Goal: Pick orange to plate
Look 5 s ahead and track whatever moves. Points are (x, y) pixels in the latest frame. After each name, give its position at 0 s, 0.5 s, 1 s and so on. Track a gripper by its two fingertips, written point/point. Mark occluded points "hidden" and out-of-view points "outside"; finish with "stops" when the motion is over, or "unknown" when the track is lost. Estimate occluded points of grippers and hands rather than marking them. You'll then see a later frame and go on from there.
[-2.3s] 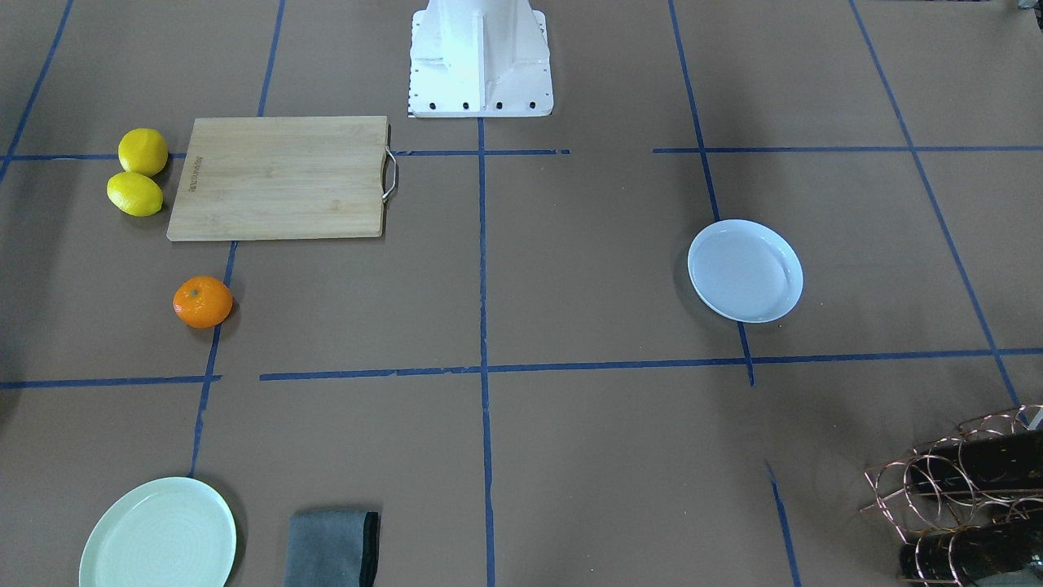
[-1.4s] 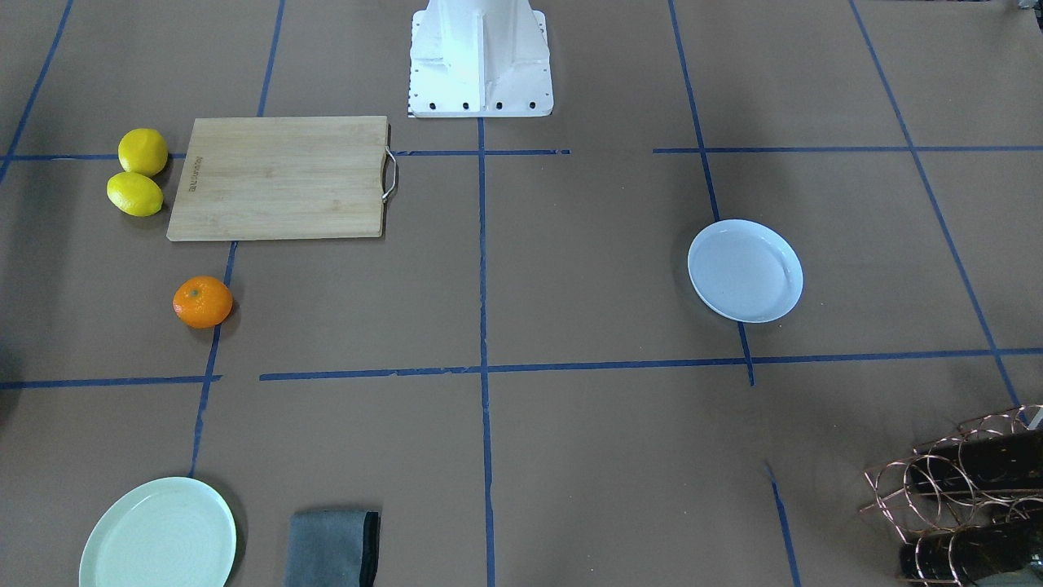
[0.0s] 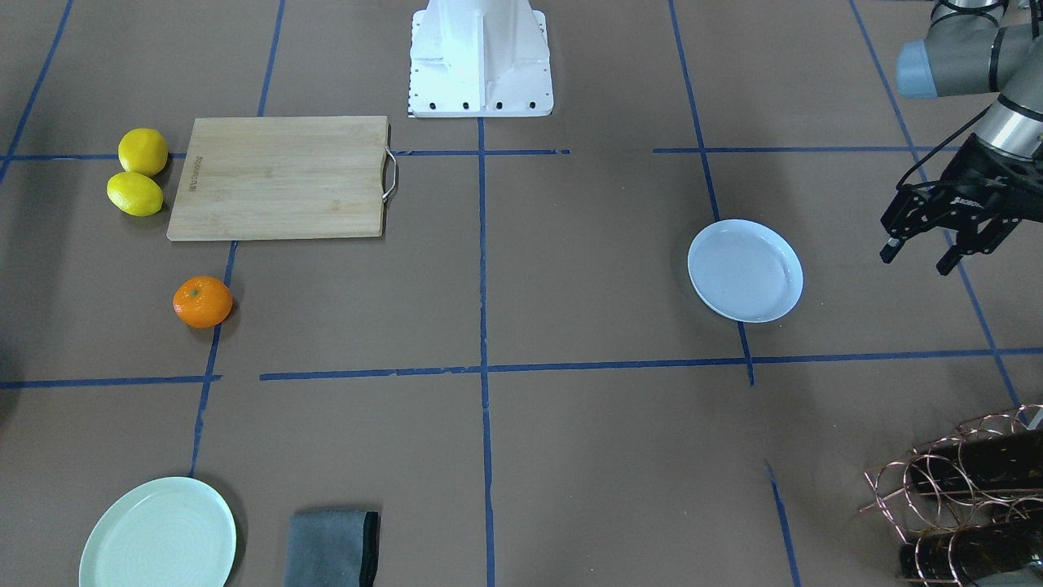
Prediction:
pale blue plate: (745, 271) (745, 271) (745, 271) (744, 271) (741, 271) (731, 281) (668, 288) (602, 293) (535, 297) (481, 300) (481, 300)
robot's left gripper: (945, 274)/(887, 260) (850, 283)/(819, 279) (819, 287)/(793, 285) (805, 288)/(783, 286) (795, 288)/(789, 287) (785, 284)/(784, 284) (742, 285)/(740, 285) (627, 307)/(625, 307) (551, 306)/(549, 306) (538, 307)/(535, 306) (572, 304)/(521, 289)

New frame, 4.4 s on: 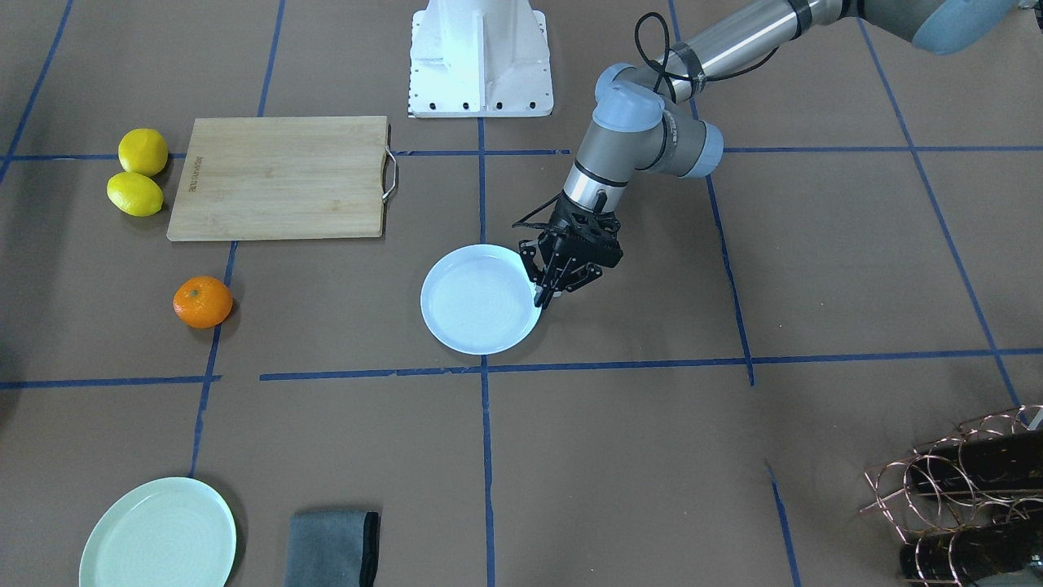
robot's left gripper: (538, 307)/(537, 306) (561, 306)/(517, 293) (669, 295)/(607, 273) (896, 290)/(824, 269) outside/(1037, 229) outside stops
robot's right gripper: outside outside outside outside outside (3, 257)/outside (161, 284)/(91, 302) (215, 296)/(151, 311) (224, 297)/(162, 312) (228, 298)/(166, 312) (236, 297)/(175, 312)

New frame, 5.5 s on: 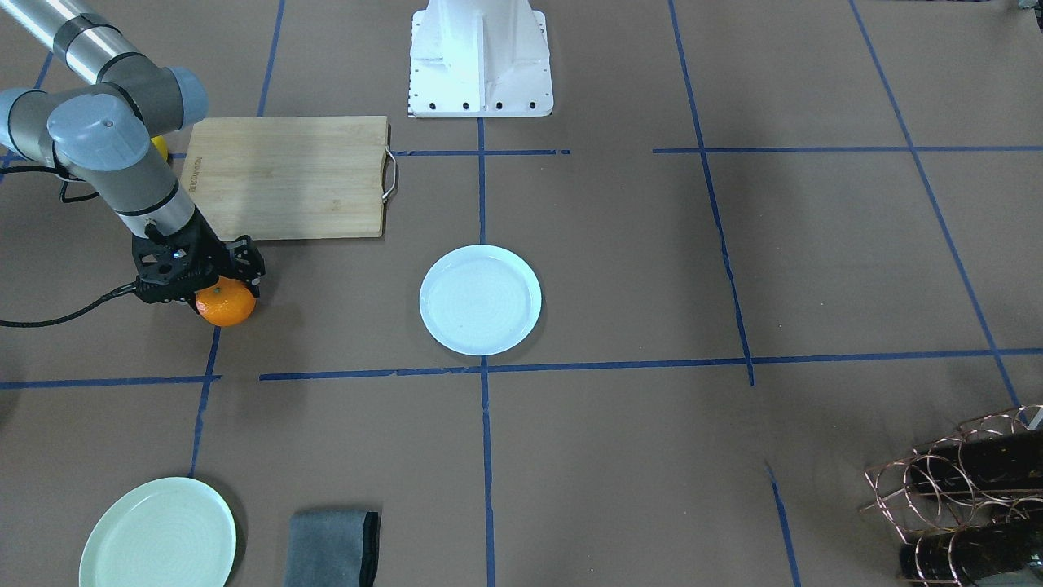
orange: (225, 300) (310, 298) (396, 297) (482, 295) stops
robot's right gripper: (256, 296)/(206, 311) (388, 280)/(339, 290) (504, 292)/(455, 295) (509, 297)/(461, 297) (505, 299)/(457, 298) (504, 303)/(445, 302) (345, 334)/(270, 344) (28, 337)/outside outside outside outside

